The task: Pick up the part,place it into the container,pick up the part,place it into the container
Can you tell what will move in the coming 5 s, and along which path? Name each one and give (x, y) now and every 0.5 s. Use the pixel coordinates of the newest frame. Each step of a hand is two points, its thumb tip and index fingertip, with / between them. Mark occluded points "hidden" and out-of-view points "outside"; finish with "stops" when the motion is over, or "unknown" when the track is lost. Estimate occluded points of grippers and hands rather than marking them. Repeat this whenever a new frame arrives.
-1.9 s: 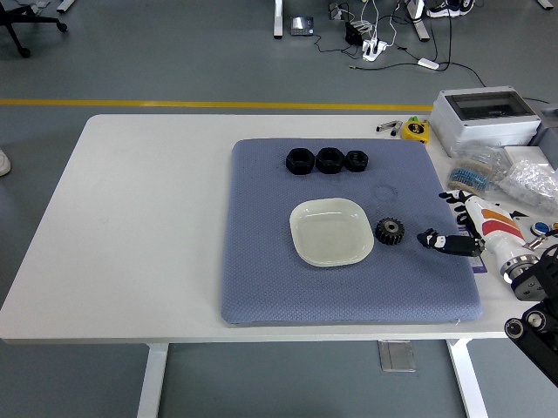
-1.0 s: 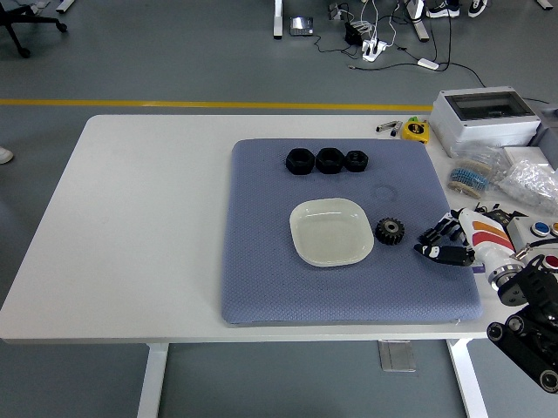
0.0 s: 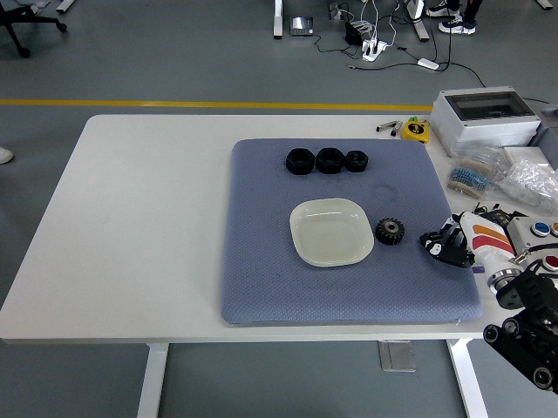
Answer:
small black gear: (429, 240) (414, 225) (358, 203) (320, 225) (320, 240) stops
white and black robot hand: (425, 243)/(425, 235) (410, 228)/(409, 220) (354, 208)/(354, 198) (316, 226)/(329, 209) (316, 220)/(330, 189) (365, 215)/(379, 178) (379, 235)/(400, 181) (380, 247)/(393, 197) (375, 250)/(387, 205) (378, 250)/(389, 213) (378, 248)/(392, 218)

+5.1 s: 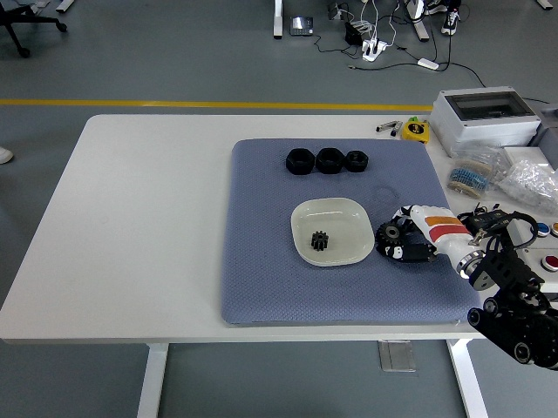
large black gear: (390, 234) (390, 229) (382, 226) (379, 226) (378, 226) (378, 226) (379, 226) (381, 228) (382, 228) (384, 215) (348, 207)
white and black robot hand: (378, 247)/(392, 219) (383, 238)/(391, 215) (382, 226)/(390, 209) (386, 213)/(395, 196) (385, 236)/(387, 197) (377, 245)/(375, 198) (374, 249)/(375, 210) (375, 246)/(376, 216) (378, 242)/(382, 215) (378, 226)/(384, 202) (342, 222)/(347, 192)

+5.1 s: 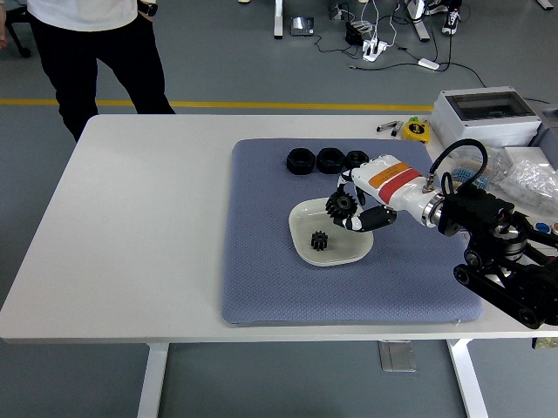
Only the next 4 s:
large black gear: (341, 206) (347, 231) stops
white and black robot hand: (335, 221)/(339, 190) (344, 237)/(346, 206) (346, 234)/(337, 188) (344, 187)/(354, 140) (413, 145)/(417, 117) (482, 185)/(459, 148) (485, 186)/(464, 149) (489, 185)/(465, 150) (491, 186)/(465, 152)

